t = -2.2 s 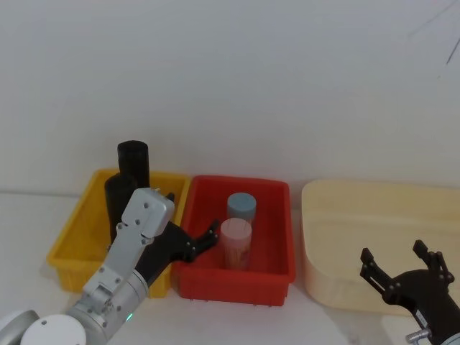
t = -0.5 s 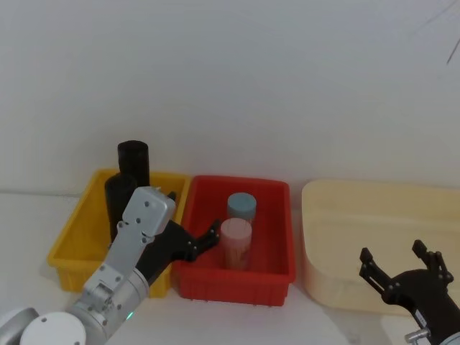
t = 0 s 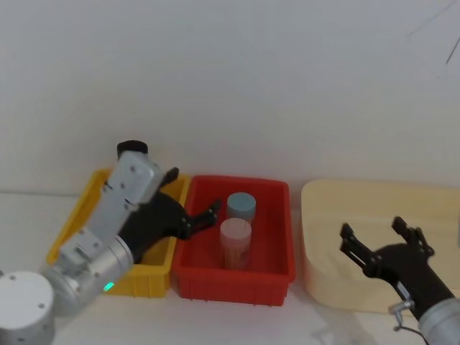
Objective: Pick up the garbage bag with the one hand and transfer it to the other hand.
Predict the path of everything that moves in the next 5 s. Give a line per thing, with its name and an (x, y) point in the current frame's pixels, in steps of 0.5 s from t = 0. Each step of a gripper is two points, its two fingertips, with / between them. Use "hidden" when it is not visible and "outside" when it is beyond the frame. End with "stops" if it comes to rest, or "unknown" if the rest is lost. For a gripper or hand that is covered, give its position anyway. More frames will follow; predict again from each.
left gripper: (175, 172)/(216, 205) (109, 147)/(154, 178) (69, 153)/(117, 183) (82, 166)/(121, 194) (99, 180)/(129, 209) (112, 189)/(138, 218) (116, 190)/(141, 218) (117, 190)/(142, 218) (117, 190)/(142, 218) (121, 192)/(141, 216) (127, 196)/(141, 211)
right gripper: (346, 228)/(397, 221) (287, 196)/(336, 185) (251, 192)/(298, 179) (244, 200)/(289, 187) (237, 207)/(282, 193) (228, 215)/(271, 200) (219, 224)/(259, 207) (215, 230)/(254, 212) (217, 237)/(254, 217) (219, 240)/(254, 223) (223, 240)/(252, 226)

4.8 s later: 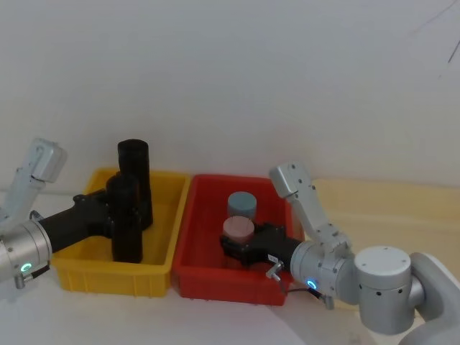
black garbage bag roll: (125, 218) (125, 218) (128, 208) (146, 175) (187, 148) (234, 143) (280, 138) (310, 136) (315, 137) stops
pink-lidded toothpick jar: (238, 243) (238, 243) (240, 231) (260, 195) (303, 176) (350, 198) (396, 220) (421, 231) (415, 226) stops
left gripper: (126, 196)/(140, 212) (129, 196)/(142, 210) (131, 185)/(144, 199) (149, 153)/(163, 171) (191, 128)/(206, 150) (238, 125)/(252, 147) (285, 122)/(297, 144) (316, 121)/(327, 142) (321, 122)/(332, 144) stops
right gripper: (223, 240)/(252, 226) (223, 240)/(252, 226) (225, 229)/(255, 215) (245, 191)/(278, 179) (292, 164)/(325, 152) (347, 168)/(377, 155) (402, 173)/(429, 158) (433, 175)/(459, 160) (428, 175)/(459, 159) (395, 168)/(446, 152) (341, 175)/(387, 152)

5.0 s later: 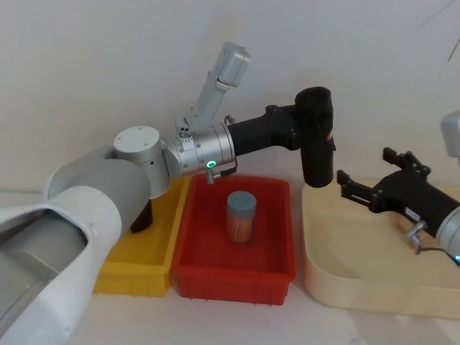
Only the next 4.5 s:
black garbage bag roll: (316, 137) (316, 137) (316, 137) (316, 137) (313, 138) (311, 138) (315, 144) (348, 174) (381, 205) (401, 223)
left gripper: (323, 123)/(333, 144) (323, 123)/(333, 144) (323, 123)/(333, 144) (323, 123)/(333, 144) (320, 119)/(332, 140) (318, 115)/(330, 135) (316, 112)/(330, 131) (314, 108)/(333, 130) (312, 105)/(335, 129) (311, 103)/(337, 128)
right gripper: (341, 175)/(387, 152) (323, 169)/(368, 147) (306, 162)/(349, 141) (289, 155)/(331, 135) (288, 153)/(327, 134) (288, 151)/(322, 134) (295, 149)/(327, 133) (330, 148)/(369, 134) (365, 147)/(411, 134) (386, 147)/(436, 134)

